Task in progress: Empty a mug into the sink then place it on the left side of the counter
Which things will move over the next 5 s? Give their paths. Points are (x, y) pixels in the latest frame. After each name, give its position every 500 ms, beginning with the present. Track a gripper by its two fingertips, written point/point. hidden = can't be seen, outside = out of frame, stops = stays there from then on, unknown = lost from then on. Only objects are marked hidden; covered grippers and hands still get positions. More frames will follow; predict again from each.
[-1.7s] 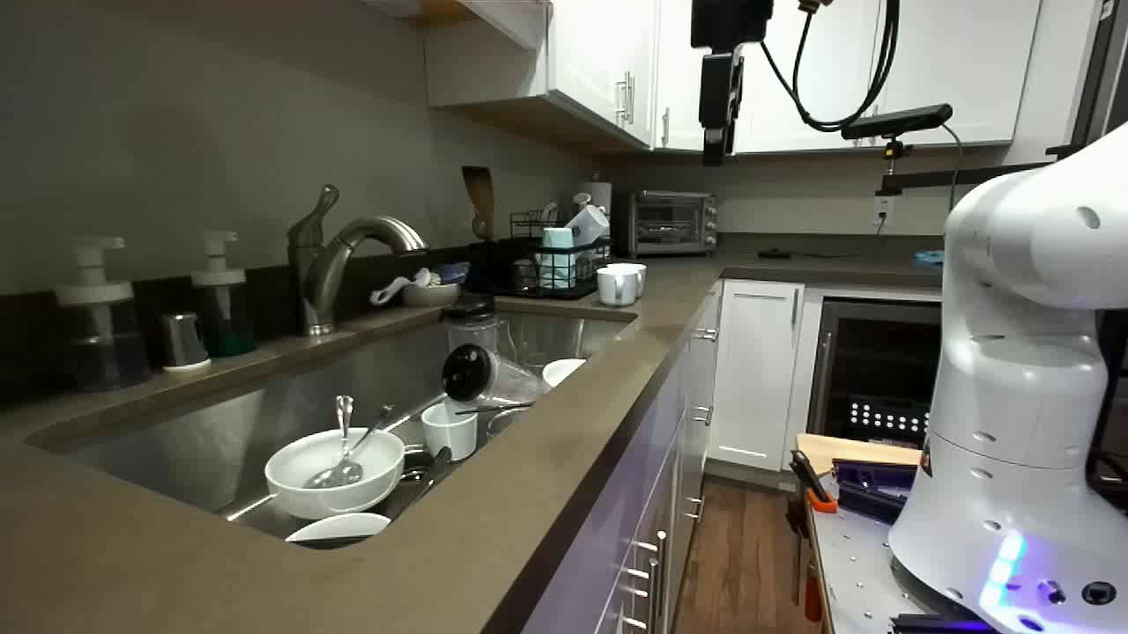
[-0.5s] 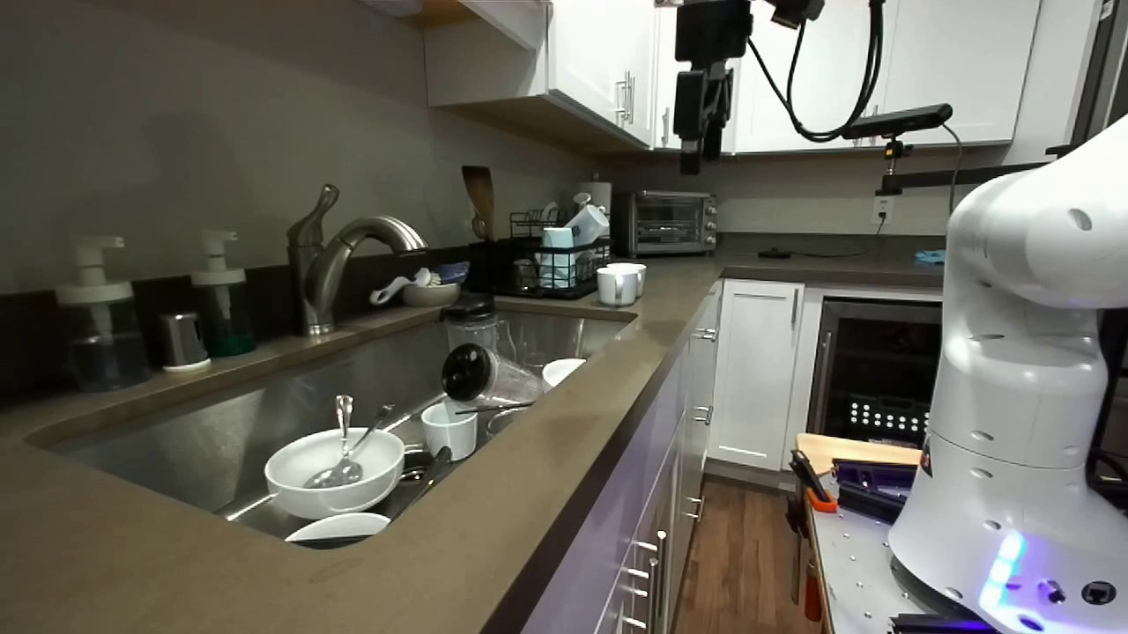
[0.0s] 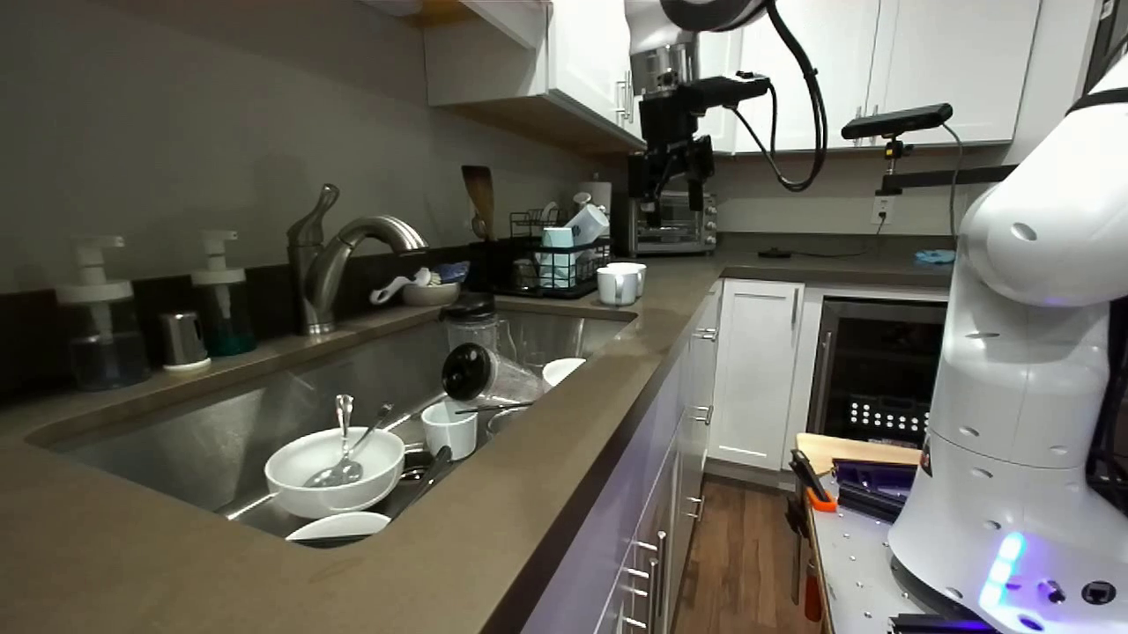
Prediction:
gripper: (695, 211)/(656, 227) (691, 236)/(644, 248) (662, 254)/(614, 261) (638, 266)/(593, 269) (644, 275)/(601, 278) (644, 278)/(600, 281) (646, 287)/(603, 289) (646, 295)/(605, 298) (640, 292)/(603, 295) stops

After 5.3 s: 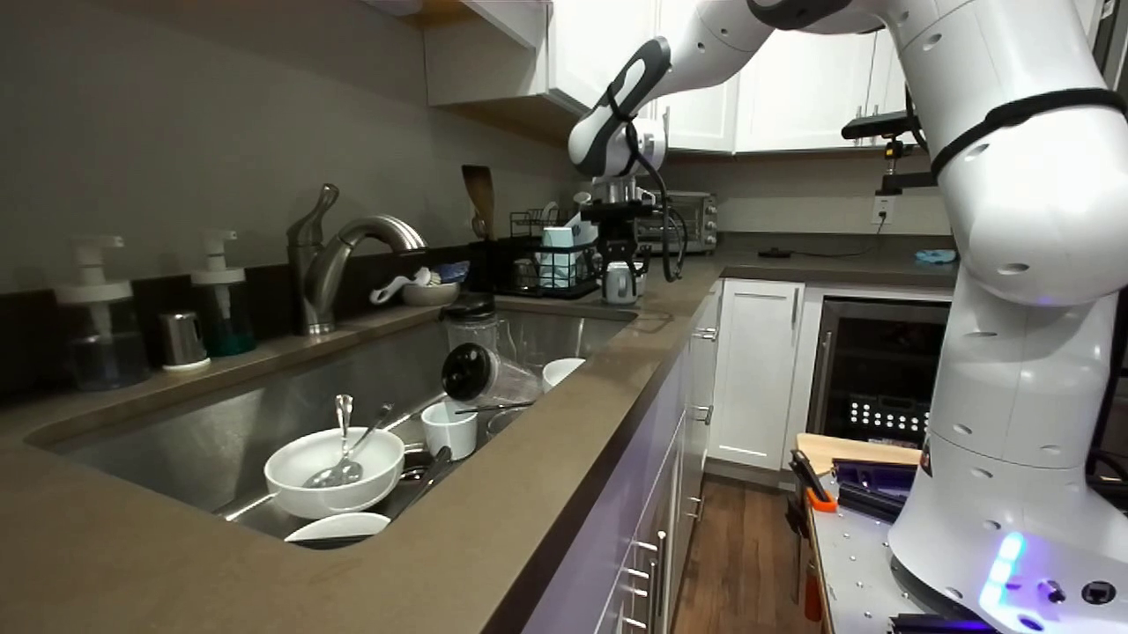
large white mug: (617, 287) (617, 287) (617, 287) (617, 287) (619, 287) (621, 287) (621, 288) (622, 288) (620, 278) (603, 275) (581, 275)
gripper: (634, 296)/(607, 297) (631, 292)/(609, 293) (632, 290)/(611, 291) (631, 290)/(611, 291) (636, 291)/(611, 293) (627, 294)/(619, 295) (627, 294)/(620, 294) (627, 295)/(620, 295) (629, 283)/(621, 284) (621, 282)/(613, 283) (608, 285)/(601, 286)

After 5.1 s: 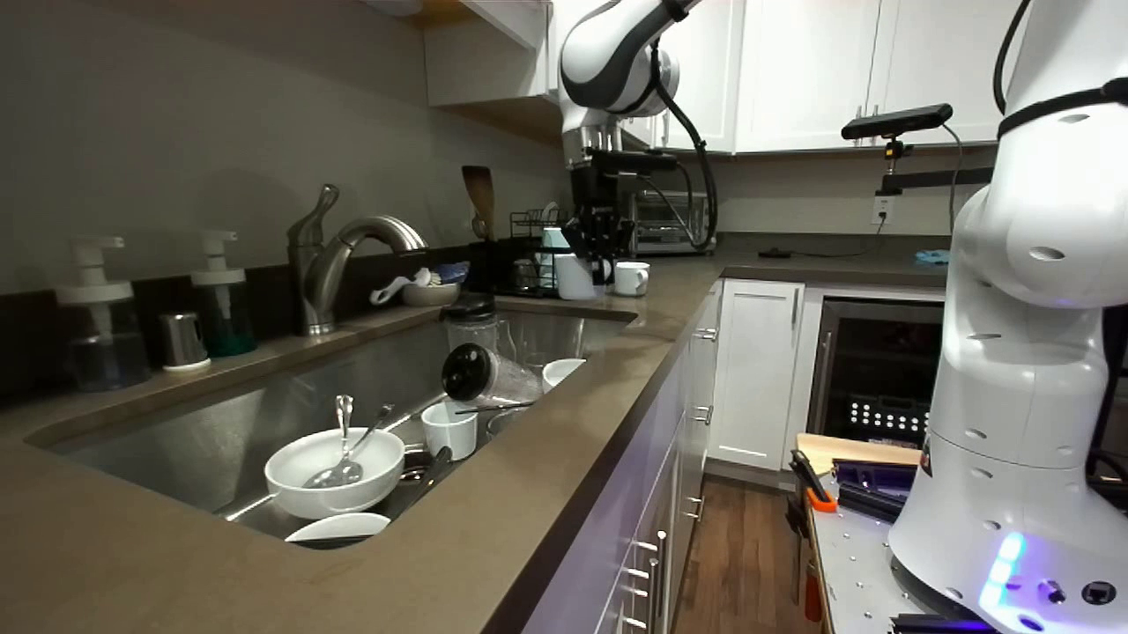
large white mug: (578, 275) (562, 284) (546, 292) (548, 294) (557, 282) (551, 282) (538, 274) (523, 260) (518, 259) (525, 270) (534, 284)
gripper: (608, 284)/(601, 286) (608, 286)/(601, 288) (582, 300)/(577, 303) (595, 288)/(593, 293) (597, 269)/(599, 275) (588, 267)/(592, 273) (566, 248)/(572, 254) (541, 222)/(548, 228) (535, 218)/(543, 223) (541, 227)/(549, 231) (553, 249)/(562, 252)

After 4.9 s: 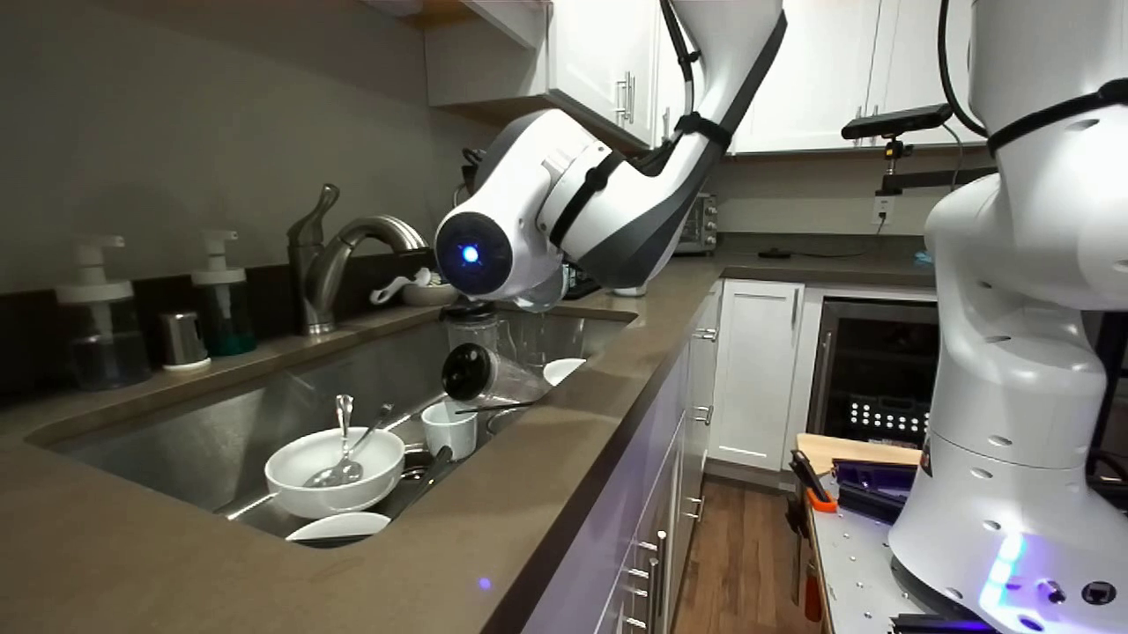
large white mug: (534, 282) (532, 302) (480, 316) (424, 330) (348, 369) (267, 415) (202, 451) (173, 481) (144, 508) (84, 536) (30, 551)
gripper: (551, 243)/(560, 247) (551, 268)/(560, 272) (524, 284)/(534, 288) (467, 313)/(475, 319) (399, 345)/(407, 352) (341, 394)/(350, 401) (306, 424)/(316, 432) (290, 450)/(301, 458) (279, 465)/(292, 473) (233, 489)/(247, 498) (181, 508)/(195, 518)

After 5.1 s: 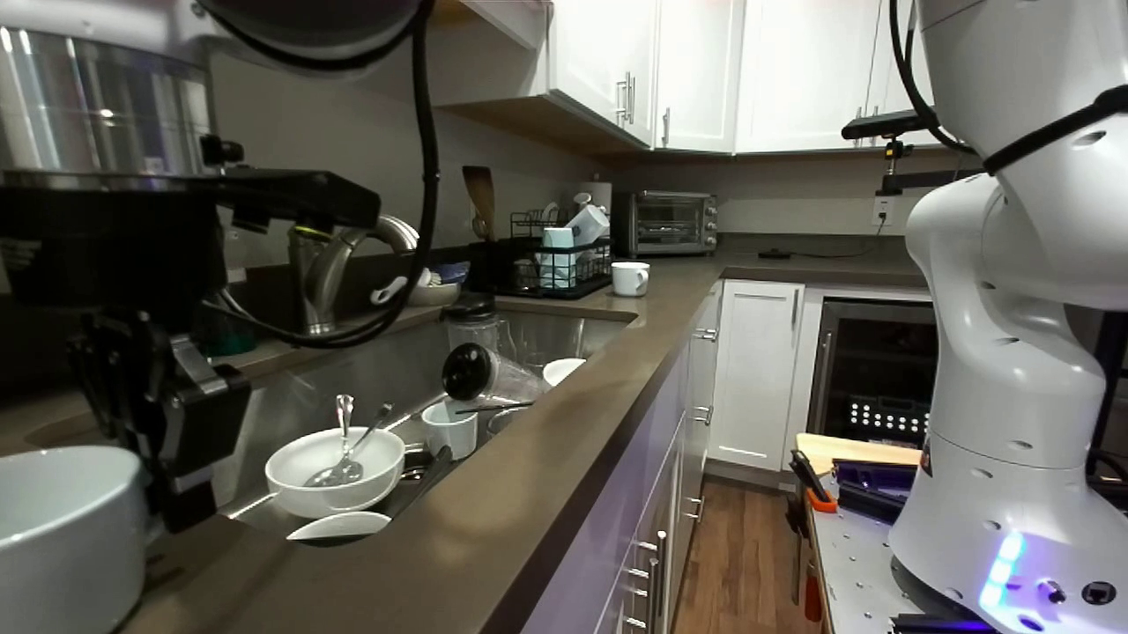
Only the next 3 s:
gripper: (179, 509)/(192, 518) (167, 507)/(181, 517) (178, 493)/(214, 518) (174, 451)/(245, 497) (235, 352)/(287, 391) (355, 260)/(386, 284) (468, 236)/(500, 255)

